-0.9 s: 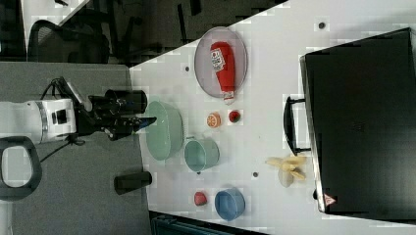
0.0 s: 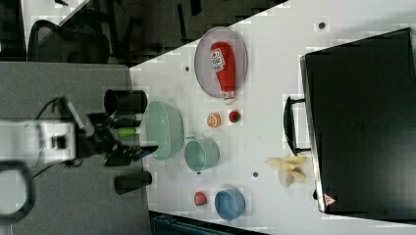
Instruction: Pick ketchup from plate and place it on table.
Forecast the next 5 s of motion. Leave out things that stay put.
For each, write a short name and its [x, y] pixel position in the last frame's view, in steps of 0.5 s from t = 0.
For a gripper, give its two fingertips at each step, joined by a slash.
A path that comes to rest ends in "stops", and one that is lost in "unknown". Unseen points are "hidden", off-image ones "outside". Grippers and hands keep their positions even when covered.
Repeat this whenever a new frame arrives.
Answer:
red ketchup bottle: [223, 69] [223, 69] [223, 69] [223, 69] [224, 67] [224, 66] [220, 66] [200, 69] [181, 73] [191, 93] [216, 121]
black robot gripper: [157, 148]/[151, 149] [181, 126]/[175, 127] [204, 104]/[198, 104] [224, 92]/[217, 90] [229, 81]/[222, 81] [234, 71]/[226, 71] [234, 64]/[226, 65] [216, 69]/[207, 70] [197, 74]/[189, 74] [207, 95]/[200, 95] [231, 124]/[224, 123]

